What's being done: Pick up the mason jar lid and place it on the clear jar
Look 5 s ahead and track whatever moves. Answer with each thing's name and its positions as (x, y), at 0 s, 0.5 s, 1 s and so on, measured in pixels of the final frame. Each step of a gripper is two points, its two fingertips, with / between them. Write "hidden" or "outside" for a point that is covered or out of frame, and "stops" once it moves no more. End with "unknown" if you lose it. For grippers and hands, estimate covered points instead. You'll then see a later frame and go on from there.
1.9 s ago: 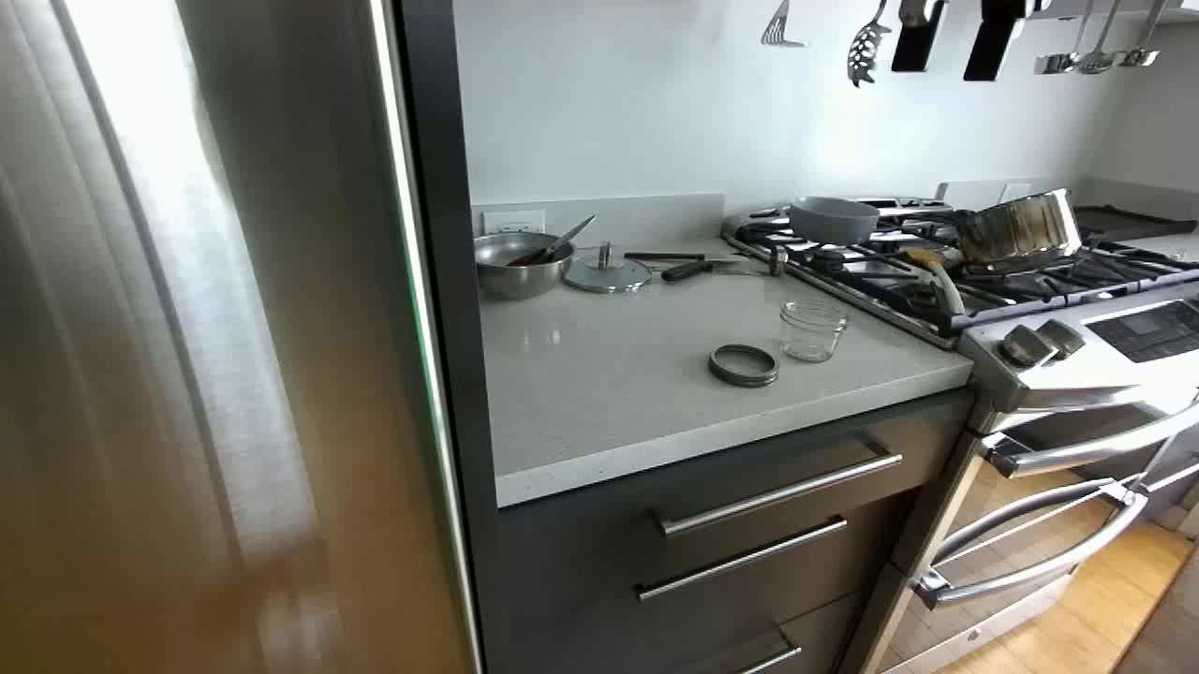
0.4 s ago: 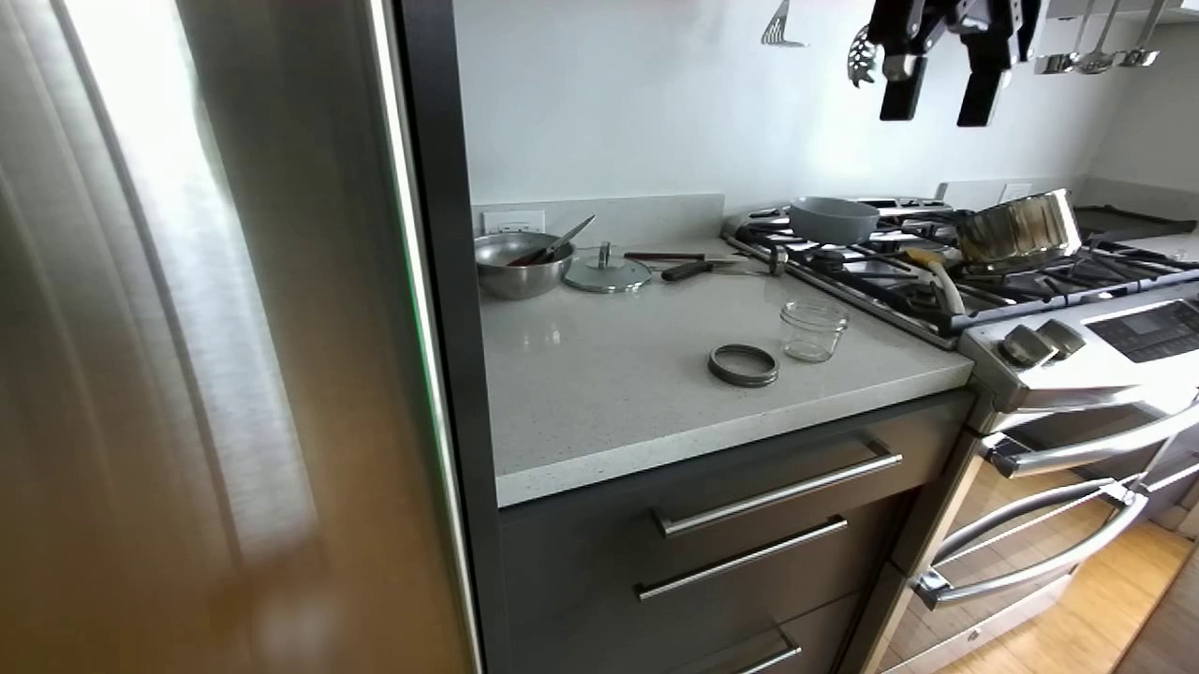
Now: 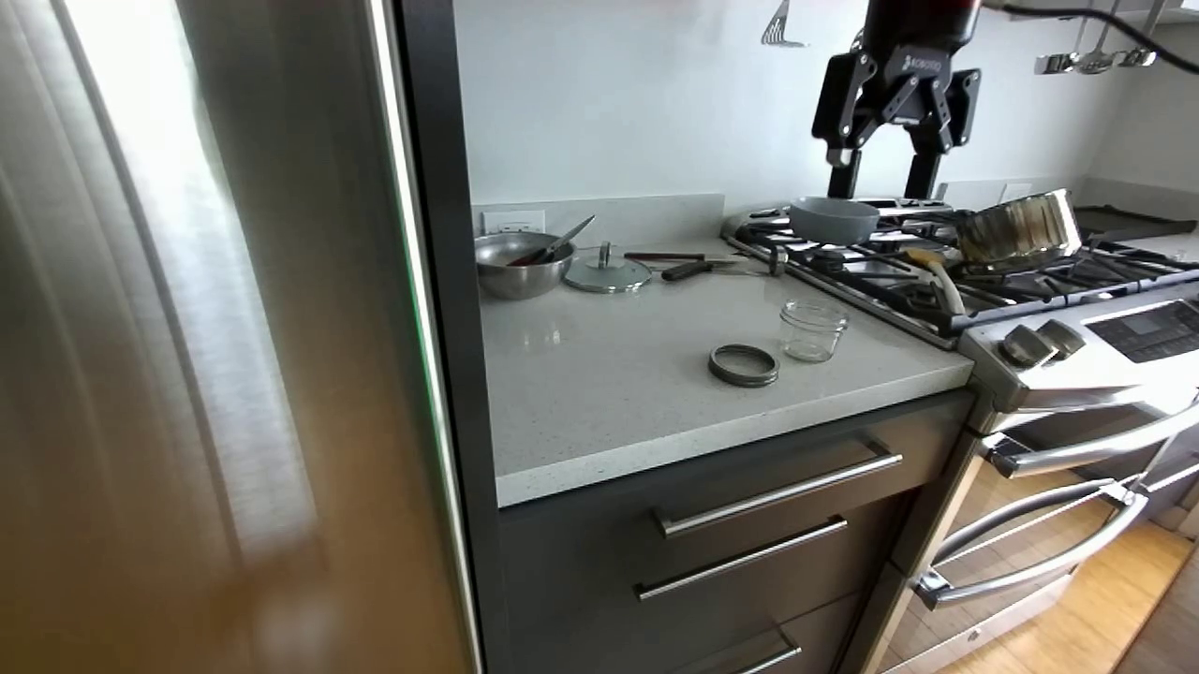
gripper: (913, 200)/(842, 200) (850, 295)/(784, 294) (833, 326)/(770, 325) (822, 322)/(762, 326) (805, 323)/(747, 333) (794, 339)/(738, 350) (781, 348)/(726, 359) (772, 348)/(718, 359) (767, 353)/(713, 364) (763, 351)/(709, 362) (755, 350)/(702, 360)

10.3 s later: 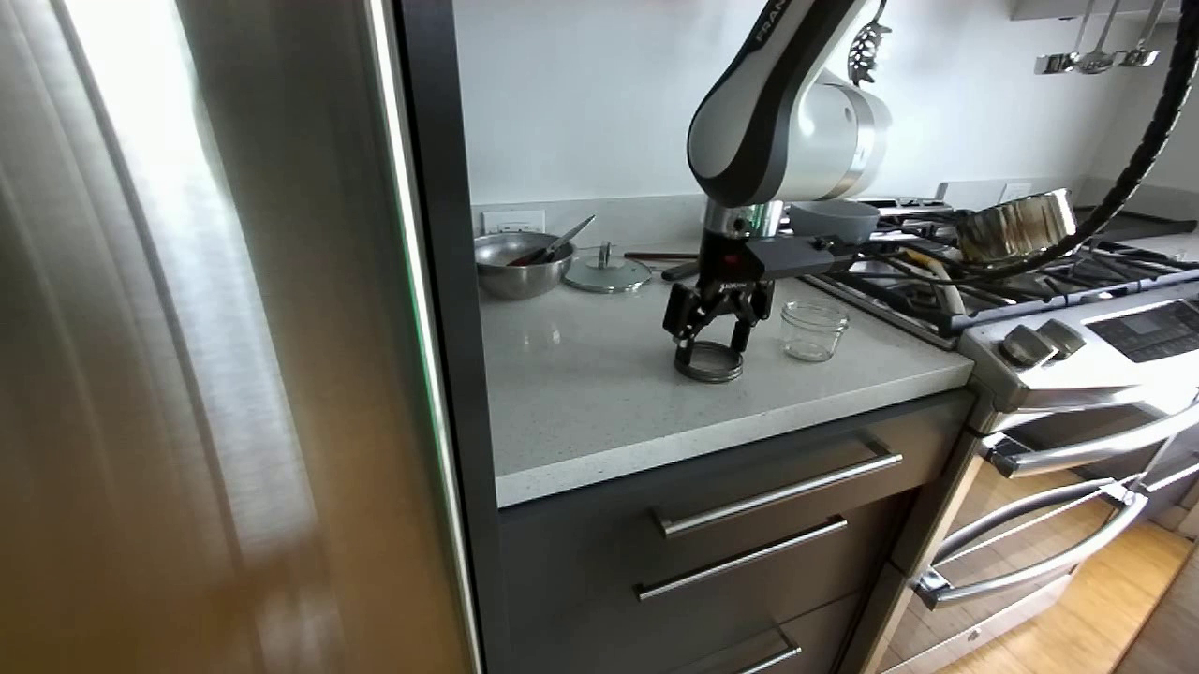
metal mason jar lid ring: (710, 361) (710, 361) (707, 360) (705, 360) (695, 361) (695, 350) (732, 326) (788, 303) (815, 293) (830, 288) (839, 285)
gripper: (733, 349)/(683, 362) (734, 351)/(684, 364) (732, 349)/(682, 362) (729, 350)/(681, 363) (719, 359)/(695, 365) (713, 356)/(709, 358) (749, 330)/(745, 332) (816, 301)/(812, 303) (856, 297)/(851, 299) (873, 297)/(867, 299) (866, 288)/(861, 290)

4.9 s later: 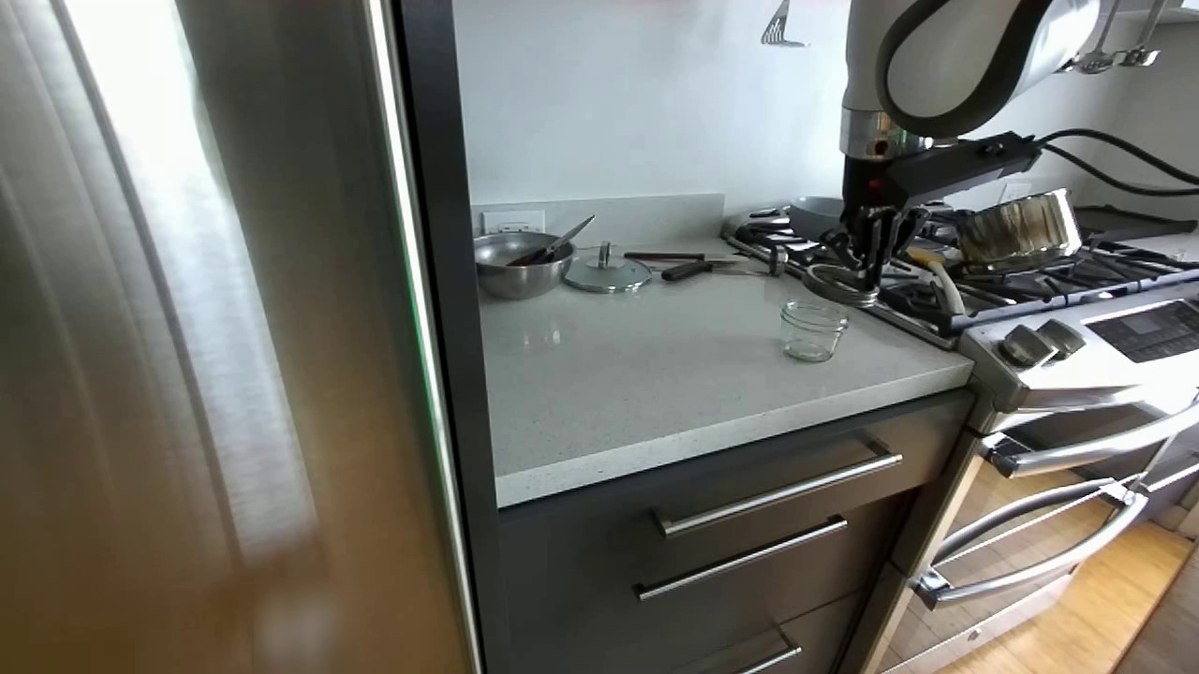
metal mason jar lid ring: (841, 285) (834, 288) (828, 296) (822, 300) (821, 301) (821, 301) (824, 301) (827, 301) (833, 301) stops
gripper: (868, 289)/(863, 291) (863, 294)/(858, 296) (857, 302)/(852, 304) (850, 305)/(845, 307) (848, 307)/(842, 309) (849, 307)/(844, 309) (853, 307)/(848, 309) (856, 308)/(851, 309) (860, 309)/(855, 310) (868, 304)/(863, 306) (873, 305)/(867, 307)

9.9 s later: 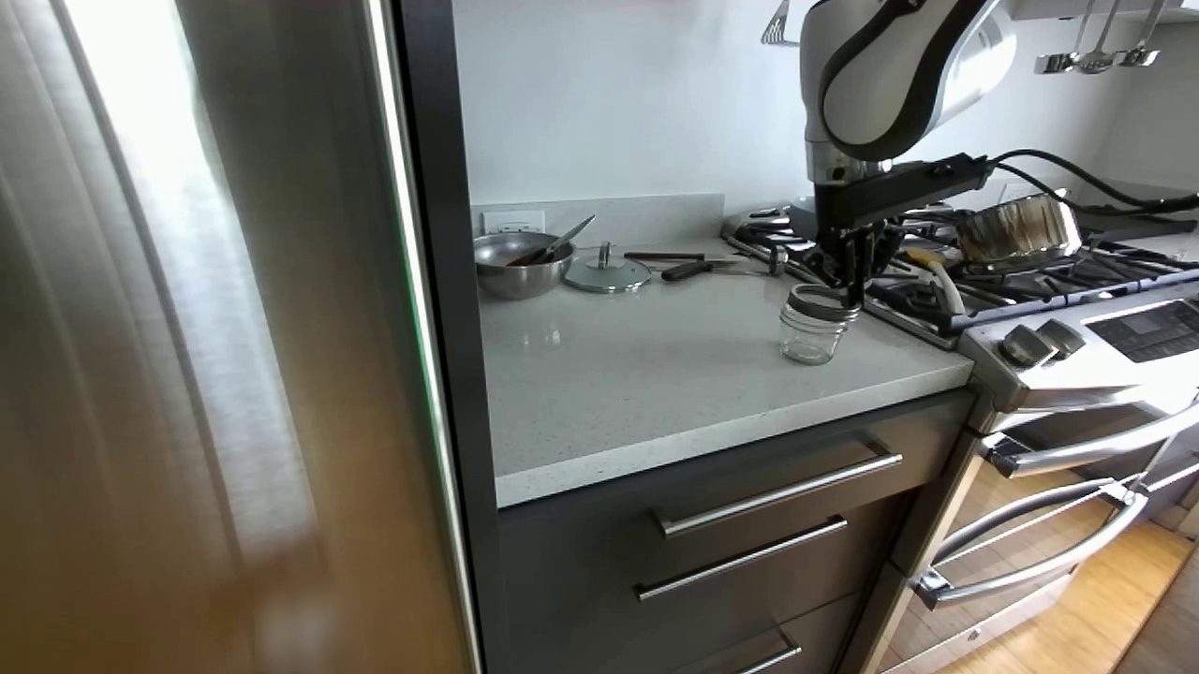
metal mason jar lid ring: (822, 303) (821, 305) (822, 303) (823, 305) (824, 307) (821, 314) (821, 314) (816, 313) (810, 314) (806, 315) (800, 315)
gripper: (854, 306)/(849, 308) (853, 307)/(848, 309) (854, 305)/(849, 307) (855, 308)/(849, 310) (855, 308)/(849, 310) (869, 296)/(833, 309) (880, 285)/(819, 308) (873, 287)/(812, 309) (859, 288)/(798, 308) (851, 286)/(790, 305) (844, 290)/(782, 307)

